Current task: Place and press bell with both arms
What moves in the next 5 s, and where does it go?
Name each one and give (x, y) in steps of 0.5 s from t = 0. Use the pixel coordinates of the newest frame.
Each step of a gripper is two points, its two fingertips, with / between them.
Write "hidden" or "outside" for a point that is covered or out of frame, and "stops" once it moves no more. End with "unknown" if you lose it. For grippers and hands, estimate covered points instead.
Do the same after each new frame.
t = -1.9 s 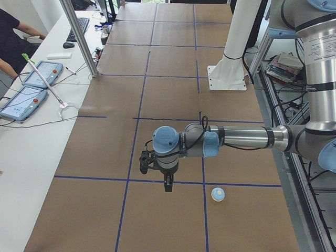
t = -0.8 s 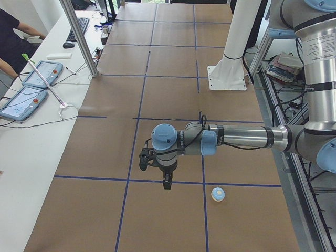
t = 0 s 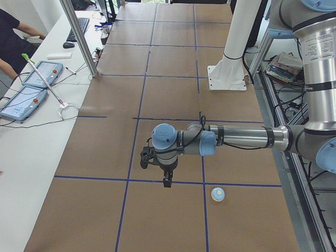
robot's left gripper: (169, 184)/(171, 165) (165, 175)/(170, 157) (178, 174)/(182, 158) (200, 188)/(201, 171) (210, 194)/(211, 177) (214, 200)/(216, 183) (217, 203)/(219, 186) (218, 203)/(219, 186) (217, 203)/(219, 187) (212, 186)/(214, 175) (191, 139)/(192, 129)

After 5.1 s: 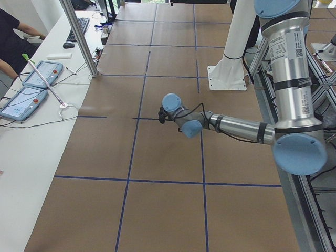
robot's left gripper: (184, 127)/(184, 117) (168, 94)/(167, 85) (158, 75)/(158, 68) (157, 74)/(157, 68) (157, 77)/(156, 71) (156, 77)/(155, 72) (155, 76)/(154, 68) (157, 76)/(156, 67) (160, 85)/(159, 75) (161, 100)/(162, 89) (161, 103)/(163, 92)
robot's right gripper: (173, 7)/(172, 4) (173, 8)/(172, 4) (173, 9)/(172, 5) (173, 9)/(172, 6) (173, 9)/(172, 6) (173, 10)/(172, 6) (173, 11)/(171, 7) (167, 19)/(166, 16) (160, 42)/(160, 39) (160, 62)/(161, 60) (158, 68)/(158, 68)

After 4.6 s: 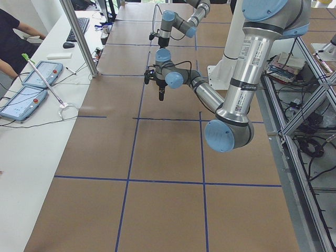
robot's left gripper: (161, 100)/(163, 90) (161, 103)/(163, 92) (161, 102)/(163, 91) (162, 102)/(163, 91) (162, 102)/(163, 91) (162, 102)/(163, 91) (158, 109)/(160, 98) (154, 128)/(159, 115) (157, 156)/(164, 141) (160, 175)/(165, 157) (162, 174)/(166, 156)
robot's right gripper: (160, 63)/(161, 61) (158, 69)/(158, 69) (156, 70)/(156, 70) (156, 71)/(156, 71) (156, 72)/(156, 72) (153, 64)/(153, 64) (156, 33)/(156, 33) (162, 10)/(162, 9) (171, 2)/outside (174, 3)/outside (174, 4)/(172, 0)

